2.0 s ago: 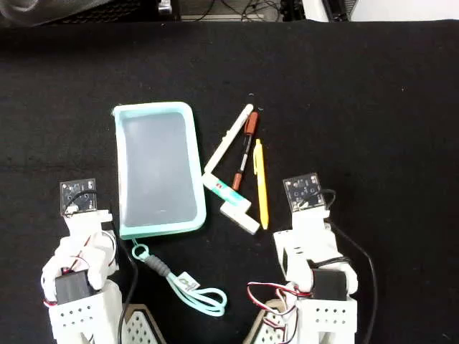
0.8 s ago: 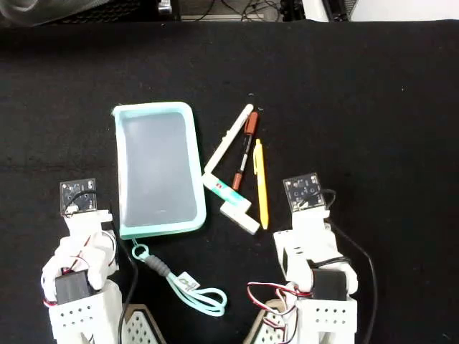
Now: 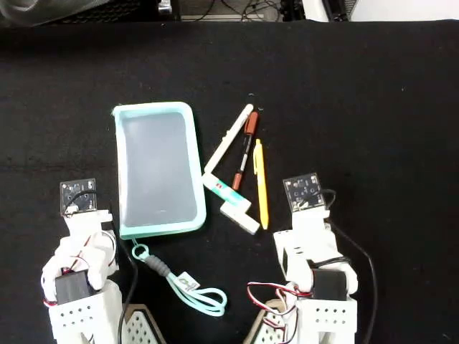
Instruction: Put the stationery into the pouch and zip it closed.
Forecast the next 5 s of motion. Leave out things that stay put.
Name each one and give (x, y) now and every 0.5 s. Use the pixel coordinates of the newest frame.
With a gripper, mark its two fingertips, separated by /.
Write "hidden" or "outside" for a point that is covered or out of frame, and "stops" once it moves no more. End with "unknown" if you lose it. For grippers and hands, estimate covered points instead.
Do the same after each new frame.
left gripper: (86, 216)/(95, 215) (86, 216)/(95, 215) (86, 216)/(95, 215) (86, 216)/(95, 215) (86, 216)/(95, 215) (86, 216)/(95, 215) (68, 222)/(76, 219) (40, 237)/(48, 232) (34, 240)/(42, 235) stops
right gripper: (294, 211)/(303, 209) (294, 211)/(303, 209) (294, 211)/(303, 209) (283, 214)/(292, 211) (233, 229)/(242, 222) (200, 234)/(210, 227) (190, 236)/(200, 229) (182, 227)/(190, 220) (186, 227)/(195, 218) (199, 269)/(207, 253) (193, 280)/(200, 262)

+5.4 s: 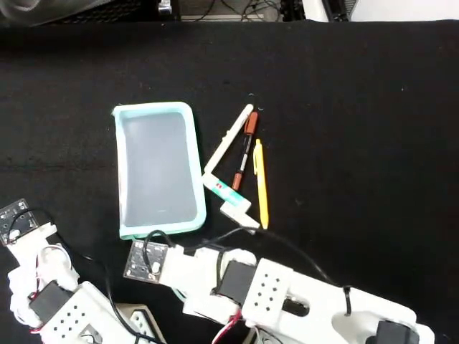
left gripper: (34, 240)/(42, 235) (34, 240)/(42, 235) (34, 240)/(42, 235) (34, 240)/(42, 235) (34, 240)/(42, 235) (34, 240)/(42, 235) (34, 240)/(42, 235) (34, 240)/(42, 235) (34, 240)/(42, 235) (29, 245)/(39, 239) (24, 244)/(41, 239)
right gripper: (188, 289)/(194, 270) (188, 290)/(193, 272) (188, 285)/(191, 277) (203, 265)/(207, 257) (195, 273)/(199, 262) (187, 281)/(192, 266) (192, 275)/(196, 264) (218, 255)/(222, 248) (223, 255)/(230, 244) (206, 257)/(215, 239) (200, 253)/(208, 239)

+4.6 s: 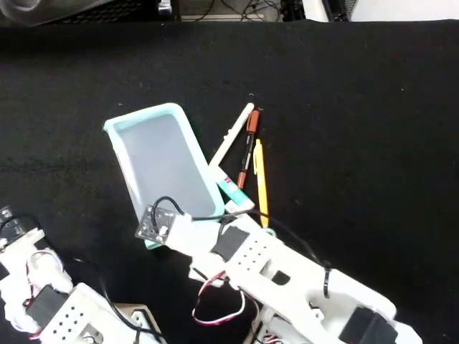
mint zipper pouch: (165, 175) (164, 174) (164, 174) (164, 176) (163, 177) (162, 176) (161, 171) (157, 156) (152, 143) (149, 143) (146, 143)
left gripper: (27, 246)/(39, 240) (24, 244)/(41, 239) (20, 239)/(44, 234) (16, 231)/(45, 225) (14, 226)/(46, 219) (14, 225)/(45, 218) (18, 224)/(49, 218) (30, 212)/(64, 208) (47, 189)/(82, 188) (65, 179)/(100, 178) (82, 168)/(119, 168)
right gripper: (202, 257)/(211, 238) (200, 252)/(207, 239) (204, 249)/(209, 240) (216, 249)/(221, 241) (218, 248)/(223, 240) (204, 245)/(210, 237) (197, 235)/(203, 228) (185, 208)/(191, 200) (162, 182)/(168, 175) (154, 180)/(160, 172) (146, 178)/(152, 170)

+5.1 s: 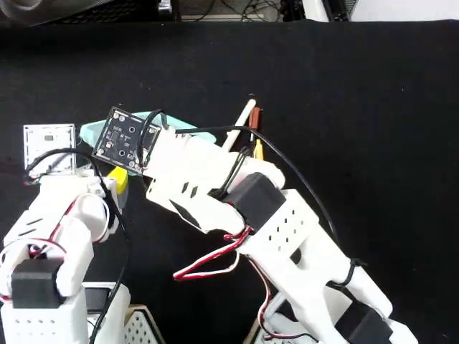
mint zipper pouch: (146, 143) (145, 143) (144, 143) (148, 142) (148, 142) (147, 143) (147, 146) (146, 168) (152, 171) (154, 170) (157, 170)
left gripper: (86, 166)/(123, 166) (85, 166)/(122, 166) (85, 166)/(120, 166) (90, 165)/(125, 166) (93, 165)/(128, 168) (97, 166)/(137, 173) (91, 167)/(129, 172) (78, 174)/(118, 181) (80, 180)/(120, 184) (91, 186)/(130, 188) (107, 191)/(143, 191)
right gripper: (145, 177)/(150, 169) (145, 177)/(150, 169) (145, 177)/(150, 169) (145, 177)/(150, 169) (145, 177)/(150, 169) (145, 180)/(150, 172) (147, 181)/(152, 173) (145, 186)/(150, 178) stops

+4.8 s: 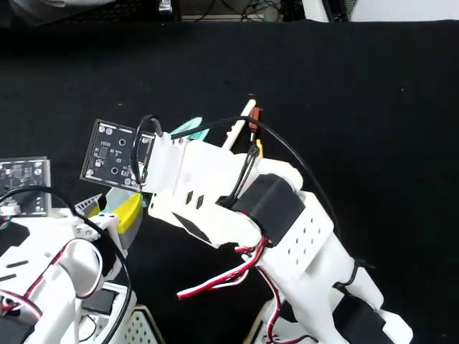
mint zipper pouch: (156, 170) (159, 171) (161, 173) (142, 178) (137, 179) (140, 177) (135, 175) (122, 180) (117, 180) (112, 180) (112, 180)
left gripper: (103, 193)/(141, 192) (113, 188)/(146, 191) (109, 187)/(127, 190) (83, 187)/(93, 187) (84, 177)/(94, 175) (90, 172)/(98, 170) (78, 171)/(86, 169) (69, 174)/(77, 171) (65, 174)/(72, 172) (60, 174)/(67, 172) (60, 174)/(67, 172)
right gripper: (143, 186)/(148, 177) (145, 186)/(149, 177) (156, 181)/(160, 172) (183, 169)/(189, 162) (200, 160)/(207, 152) (205, 160)/(212, 153) (227, 162)/(241, 152) (260, 142)/(297, 127) (246, 181)/(275, 167) (233, 219)/(254, 206) (242, 224)/(255, 215)

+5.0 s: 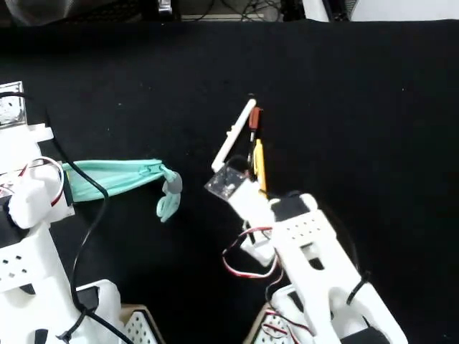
mint zipper pouch: (112, 180) (112, 180) (112, 180) (112, 180) (112, 181) (113, 182) (118, 191) stops
white eraser: (246, 219) (246, 219) hidden hidden (138, 179) (114, 174) hidden hidden hidden (96, 195) (96, 195)
green and white glue stick: (236, 186) hidden hidden (236, 186) (236, 186) (236, 186) (236, 186) (236, 191) (237, 197) (237, 204) (248, 221)
left gripper: (60, 174)/(67, 172) (60, 174)/(67, 172) (60, 174)/(67, 172) (60, 174)/(67, 172) (60, 175)/(68, 173) (61, 177)/(68, 174) (66, 187)/(73, 185) stops
right gripper: (242, 224)/(255, 215) (240, 221)/(252, 214) (237, 199)/(250, 189) (194, 185)/(208, 169) (122, 183)/(135, 161) (100, 180)/(112, 158) (118, 180)/(145, 142) (153, 189)/(179, 156) (190, 200)/(210, 178) (226, 211)/(240, 200) (243, 228)/(256, 220)

